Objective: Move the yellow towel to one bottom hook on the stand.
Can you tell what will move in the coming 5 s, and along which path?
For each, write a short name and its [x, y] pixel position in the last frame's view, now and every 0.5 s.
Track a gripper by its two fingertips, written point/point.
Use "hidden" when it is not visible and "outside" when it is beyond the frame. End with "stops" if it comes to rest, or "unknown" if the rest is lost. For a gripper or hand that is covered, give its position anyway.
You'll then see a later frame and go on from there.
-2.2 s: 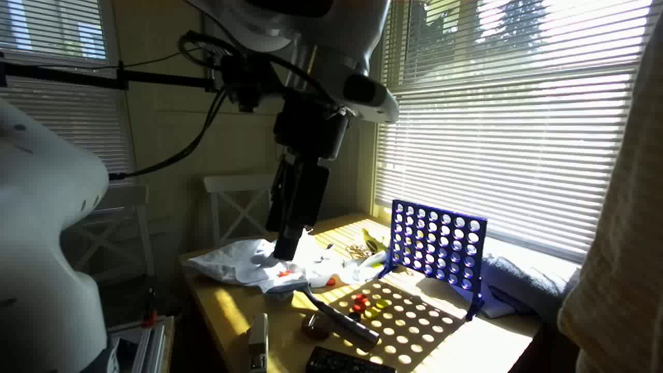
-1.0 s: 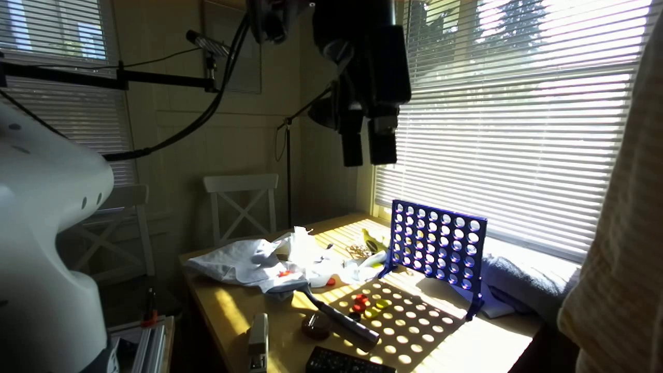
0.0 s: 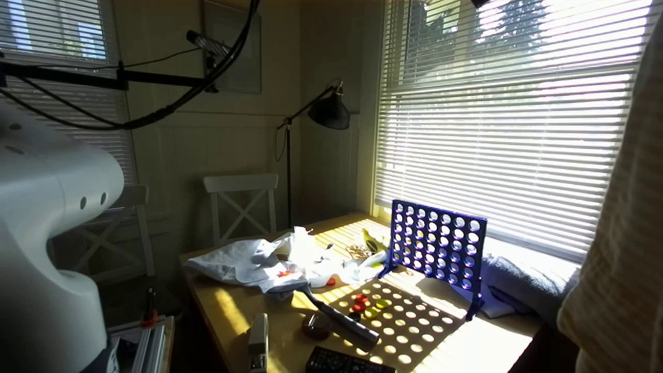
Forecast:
black robot gripper: [514, 0]/[480, 4] outside outside outside outside [648, 0]/[586, 4] [657, 0]/[596, 8] outside outside outside outside

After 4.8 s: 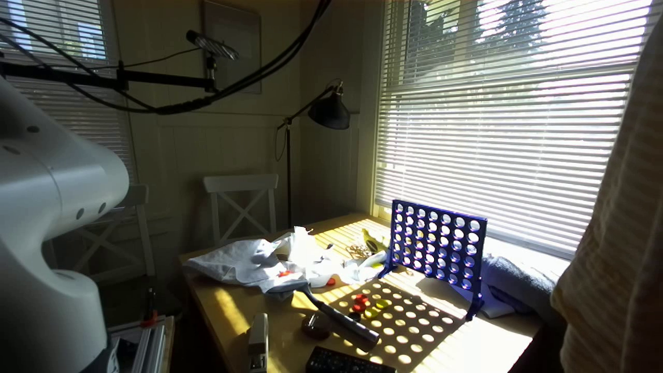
yellow striped towel: [629, 240] [630, 247] [628, 249] [626, 255] [626, 258] [627, 260] [612, 242] [586, 209] [580, 177] [579, 147] [572, 99]
black robot gripper: outside outside outside [662, 31]/[662, 45] [662, 59]/[662, 63] [662, 74]/[662, 74] [662, 60]/[662, 62] outside outside outside outside

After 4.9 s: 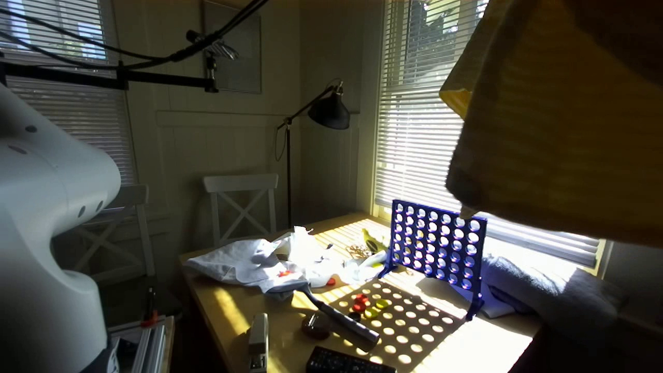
yellow striped towel: [572, 104] [570, 69] [561, 52] [469, 50] [513, 109] [500, 146] [467, 177] [488, 207] [542, 223] [572, 250] [585, 286]

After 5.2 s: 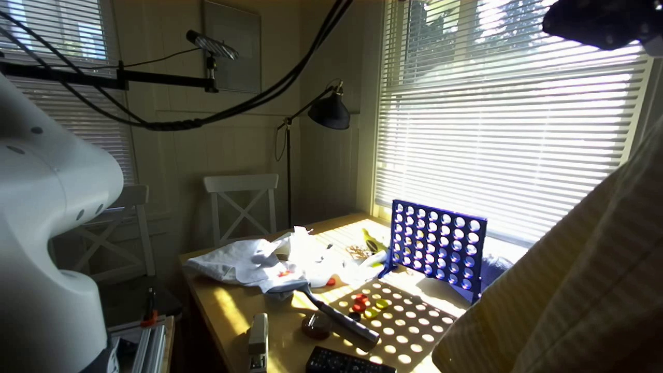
yellow striped towel: [590, 300] [603, 317] [615, 333] [632, 349] [644, 358] hidden hidden hidden hidden hidden hidden
black robot gripper: [662, 77]/[662, 79] [662, 124]/[662, 125] [662, 172]/[662, 172] [662, 233]/[662, 232] [662, 293]/[662, 291] [662, 337]/[662, 334] [662, 368]/[662, 367] [654, 372]/[646, 372] [636, 372]/[623, 372] [621, 372]/[603, 372] [635, 372]/[588, 372]

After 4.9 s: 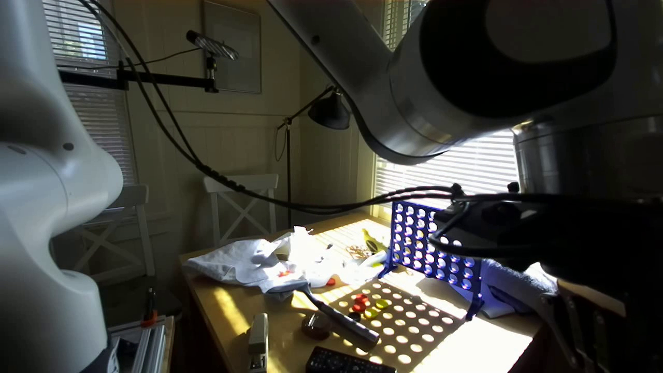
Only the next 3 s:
black robot gripper: [628, 372]/[595, 372] [655, 372]/[571, 372] [625, 347]/[550, 330] [590, 319]/[529, 284] [539, 274]/[501, 245] [483, 225]/[471, 209] [435, 182]/[444, 177]

